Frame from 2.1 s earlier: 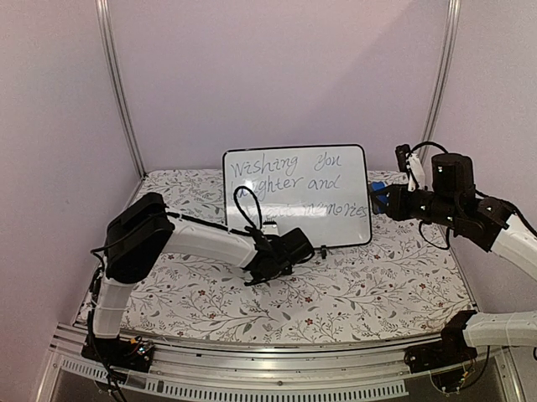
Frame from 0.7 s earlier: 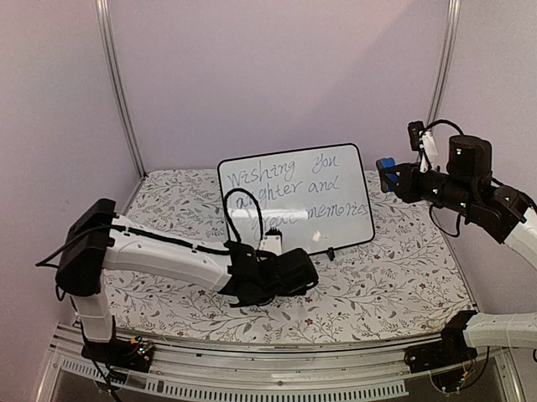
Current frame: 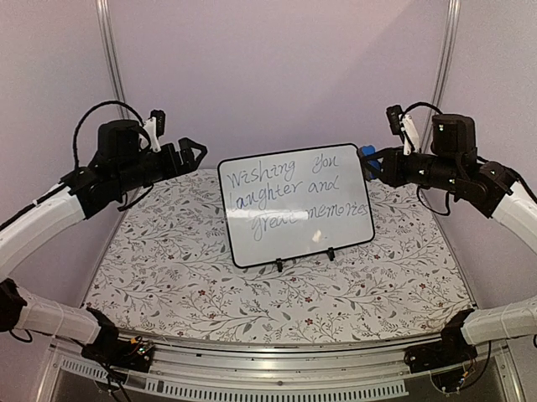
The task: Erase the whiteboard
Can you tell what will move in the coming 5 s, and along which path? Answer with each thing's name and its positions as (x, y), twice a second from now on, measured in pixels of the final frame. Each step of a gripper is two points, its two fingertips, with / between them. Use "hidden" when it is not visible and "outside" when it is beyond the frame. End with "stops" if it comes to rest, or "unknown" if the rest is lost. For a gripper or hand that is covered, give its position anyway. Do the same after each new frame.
blue eraser: (368, 162) (356, 153) (343, 154) (331, 157) (324, 154) (320, 157) (319, 166) (314, 168) (308, 172) (303, 176) (299, 177)
robot's left gripper: (179, 160)/(205, 150) (191, 150)/(208, 145) (214, 156)/(222, 152) (224, 161)/(228, 158) (229, 158)/(232, 156) (231, 162)/(234, 160) (236, 158)/(239, 156) (239, 158)/(240, 157) (238, 162)/(239, 161) stops
robot's right gripper: (363, 160)/(370, 159) (352, 148)/(359, 147) (335, 152)/(342, 150) (327, 159)/(334, 157) (324, 161)/(330, 159) (312, 155)/(317, 154) (313, 167)/(318, 165) (309, 167)/(314, 166) (303, 171)/(309, 170) (297, 176)/(302, 175) (294, 175)/(300, 173)

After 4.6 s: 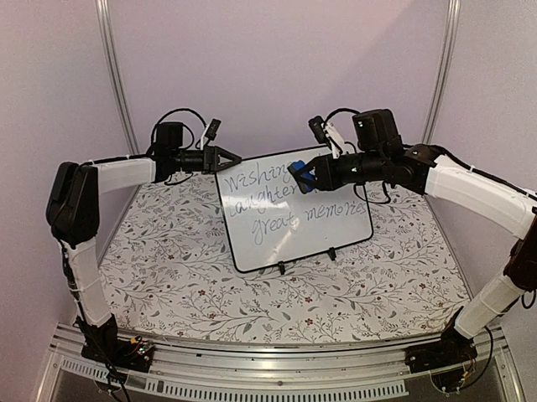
black-framed whiteboard: (294, 207) (294, 207) (297, 209) (299, 211) (298, 215) stops
blue eraser: (301, 177) (299, 177) (293, 176) (287, 182) (281, 191) (280, 196) (284, 201) (275, 205) (267, 210) (259, 206) (253, 212)
robot's left gripper: (238, 162)/(240, 161) (238, 164)/(239, 162) (240, 165)/(240, 165) (249, 173)/(249, 172) (246, 179)/(247, 179) (245, 181)/(245, 181) (245, 182)/(245, 182) (249, 184)/(249, 184) stops
robot's right gripper: (296, 176)/(302, 175) (293, 177)/(299, 175) (289, 175)/(295, 174) (283, 181)/(290, 179) (276, 193)/(283, 190) (275, 199)/(283, 196) (282, 204)/(289, 200) (276, 201)/(284, 197) (263, 214)/(270, 209) (255, 205)/(263, 200) (248, 215)/(255, 209)

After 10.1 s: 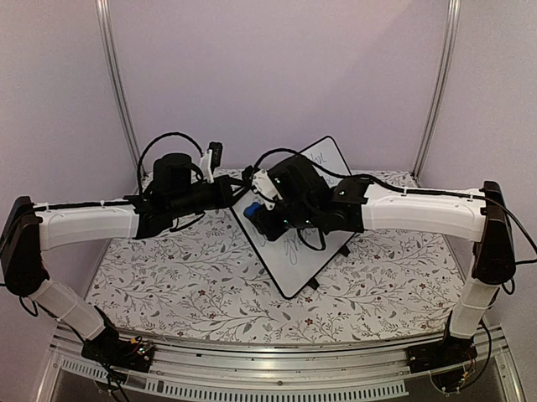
blue eraser: (256, 218) (255, 217) (265, 230) (256, 214) (266, 226) (251, 209) (253, 220) (249, 216) (255, 214) (263, 212) (269, 213)
robot's right gripper: (253, 219)/(261, 213) (253, 218)/(260, 213) (262, 231)/(269, 226) (252, 215)/(260, 209) (263, 226)/(270, 221) (247, 211)/(254, 206) (250, 223)/(256, 218) (244, 214)/(251, 209) (269, 229)/(275, 224) (259, 204)/(266, 199) (272, 222)/(279, 217)

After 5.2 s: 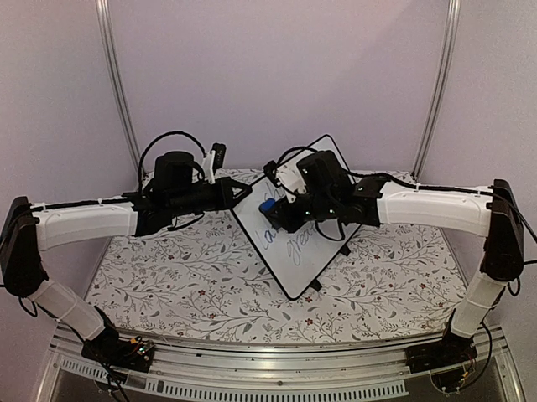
blue eraser: (271, 214) (268, 206) (276, 210) (274, 205) (283, 217) (277, 200) (283, 207) (286, 210) (288, 209) (286, 203) (285, 198)
robot's right gripper: (269, 214)/(275, 209) (268, 208)/(274, 203) (275, 214)/(281, 210) (270, 204)/(276, 200) (280, 219)/(287, 215) (273, 195)/(279, 192) (282, 210)/(289, 206) (274, 191)/(281, 188) (283, 207)/(290, 203) (285, 206)/(292, 202) (284, 201)/(290, 198)

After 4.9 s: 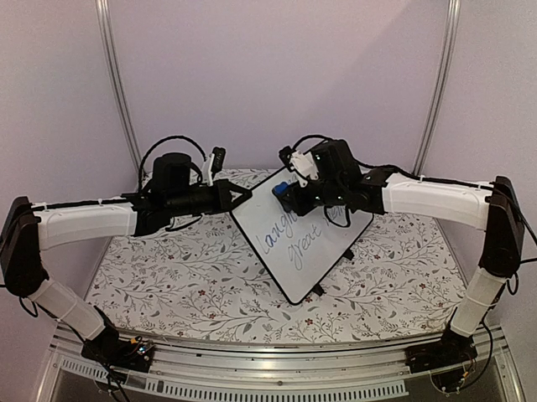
blue eraser: (284, 197) (291, 208) (288, 199) (291, 205) (293, 199) (295, 195) (298, 191) (304, 203) (299, 190) (306, 202) (305, 195)
robot's right gripper: (282, 198)/(288, 194) (287, 208)/(294, 205) (284, 200)/(291, 196) (290, 207)/(296, 204) (288, 193)/(295, 190) (299, 209)/(306, 205) (295, 190)/(301, 187) (301, 204)/(308, 201) (295, 188)/(301, 185) (304, 202)/(310, 199) (297, 177)/(304, 175)

